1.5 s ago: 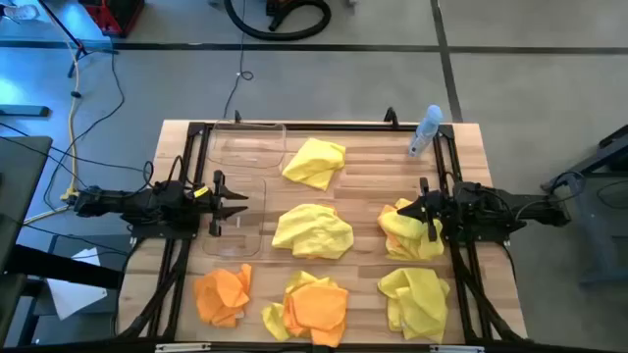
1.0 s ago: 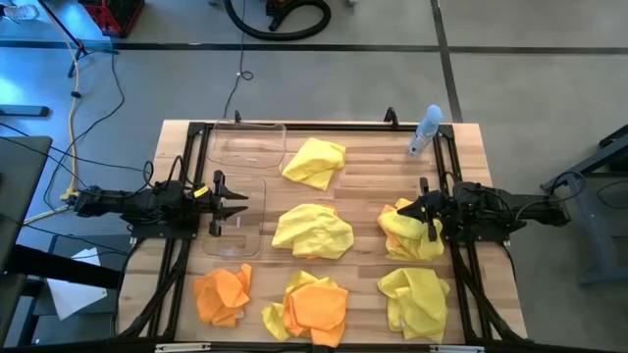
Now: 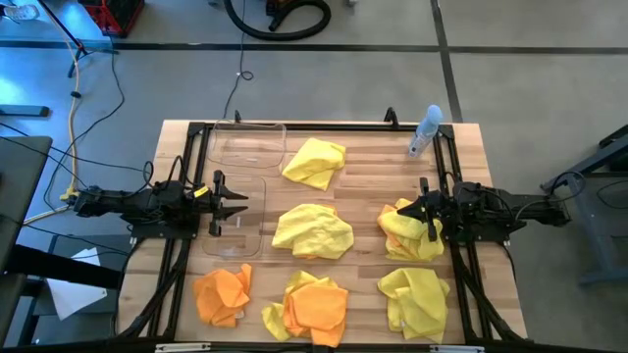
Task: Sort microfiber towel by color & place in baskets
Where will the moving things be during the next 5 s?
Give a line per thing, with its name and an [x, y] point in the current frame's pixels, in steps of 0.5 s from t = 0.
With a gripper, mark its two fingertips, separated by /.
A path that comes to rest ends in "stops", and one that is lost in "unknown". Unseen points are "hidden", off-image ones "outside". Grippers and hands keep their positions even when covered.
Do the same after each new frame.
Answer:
robot's left gripper: [248, 199]/[247, 207] [248, 199]/[247, 207] [248, 198]/[248, 205] [243, 181]/[244, 188] [249, 155]/[249, 155] [283, 125]/[286, 131] [318, 133]/[322, 147] [325, 151]/[327, 164] [320, 148]/[322, 154] [324, 137]/[324, 137] [328, 134]/[328, 134]

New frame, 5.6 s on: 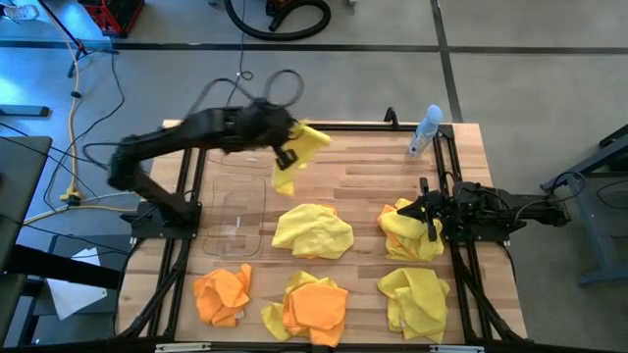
yellow microfiber towel: [296, 154] [243, 127] [243, 143] [244, 146] stops
robot's left gripper: [289, 129]/[289, 129] [234, 105]/[234, 105] [238, 121]/[238, 121] [266, 133]/[266, 133] [247, 135]/[247, 135] [240, 137]/[242, 139] [238, 132]/[243, 137] [235, 132]/[240, 138] [241, 139]/[246, 145] [246, 144]/[251, 151] [249, 148]/[253, 155]
robot's right gripper: [397, 212]/[397, 212] [397, 212]/[397, 212] [397, 212]/[397, 212] [397, 212]/[397, 212] [397, 212]/[397, 212] [397, 212]/[397, 212] [397, 212]/[397, 212] [397, 212]/[397, 212] [397, 212]/[397, 212] [401, 192]/[401, 192] [398, 171]/[398, 171]

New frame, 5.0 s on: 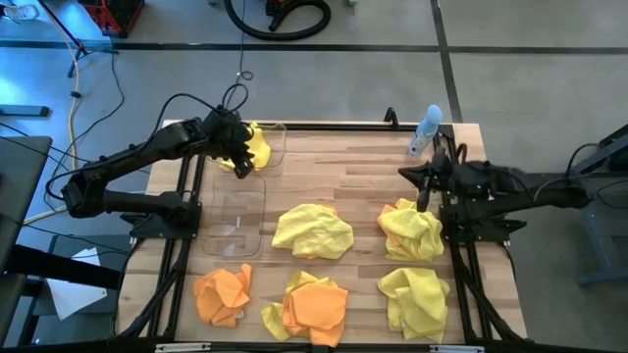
yellow microfiber towel: [411, 229] [411, 229] [411, 229] [410, 218] [389, 185] [344, 164] [318, 166] [301, 156] [273, 143] [261, 146] [251, 147]
robot's left gripper: [249, 148]/[253, 155] [250, 149]/[254, 156] [250, 149]/[254, 156] [250, 149]/[255, 155] [275, 131]/[278, 139] [310, 152]/[309, 165] [323, 150]/[325, 164] [316, 151]/[316, 152] [264, 111]/[264, 111] [257, 127]/[257, 127] [252, 131]/[253, 133]
robot's right gripper: [398, 171]/[398, 171] [414, 194]/[418, 190] [420, 229]/[430, 220] [419, 214]/[420, 214] [406, 154]/[406, 154] [355, 155]/[355, 155] [319, 157]/[319, 156] [325, 158]/[328, 150] [345, 181]/[350, 173] [353, 205]/[359, 198] [350, 206]/[356, 198]

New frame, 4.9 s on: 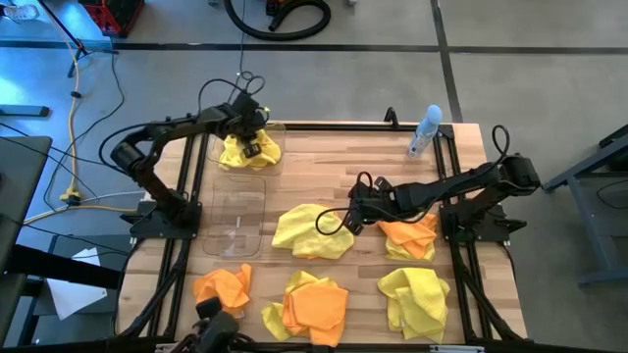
robot's left gripper: [253, 133]/[253, 134] [249, 124]/[253, 130] [239, 120]/[245, 127] [248, 136]/[254, 142] [253, 148]/[258, 152] [254, 147]/[258, 150] [252, 131]/[256, 135] [261, 172]/[263, 178] [261, 196]/[263, 203] [263, 206]/[264, 213] [268, 216]/[268, 224]
robot's right gripper: [350, 206]/[356, 198] [350, 206]/[357, 198] [350, 206]/[357, 198] [349, 204]/[356, 197] [349, 203]/[355, 196] [349, 203]/[355, 196] [348, 203]/[354, 195] [347, 204]/[353, 196] [349, 237]/[353, 226] [329, 263]/[330, 249] [342, 255]/[345, 240]

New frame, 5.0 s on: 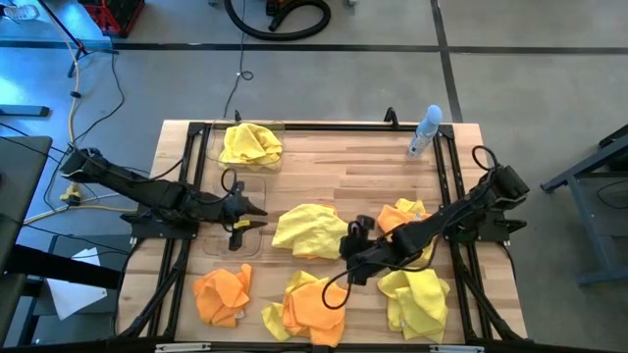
orange microfiber towel: [316, 313] [316, 313] [316, 313] [316, 313] [316, 313] [316, 313] [316, 313] [318, 313] [317, 311] [288, 266] [259, 222]
robot's left gripper: [268, 216]/[268, 224] [294, 233]/[293, 241] [304, 256]/[303, 264] [307, 286]/[306, 294] [304, 294]/[304, 295] [304, 293]/[304, 293] [302, 290]/[302, 299] [307, 300]/[307, 303] [306, 294]/[306, 294] [292, 258]/[292, 258] [246, 182]/[246, 182]
robot's right gripper: [342, 255]/[345, 240] [366, 240]/[370, 229] [373, 226]/[375, 214] [376, 219]/[378, 208] stops

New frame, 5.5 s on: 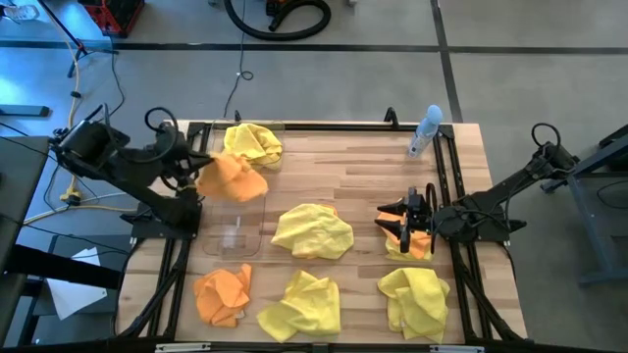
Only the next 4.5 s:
orange microfiber towel: [231, 177] [233, 188] [236, 198] [238, 209] stops
robot's left gripper: [214, 159]/[214, 159] [226, 183]/[226, 183] [238, 203]/[238, 203] [252, 199]/[252, 199] [251, 202]/[251, 202] [256, 208]/[256, 209] [246, 202]/[249, 207] [244, 199]/[246, 205] [276, 208]/[277, 214] [290, 212]/[290, 218]
robot's right gripper: [375, 220]/[377, 209] [374, 218]/[377, 207] [375, 214]/[378, 203] [375, 211]/[379, 201] [375, 211]/[379, 201] [375, 214]/[379, 203] [375, 215]/[379, 204] [375, 215]/[379, 204] [375, 212]/[378, 201] [380, 208]/[386, 197]

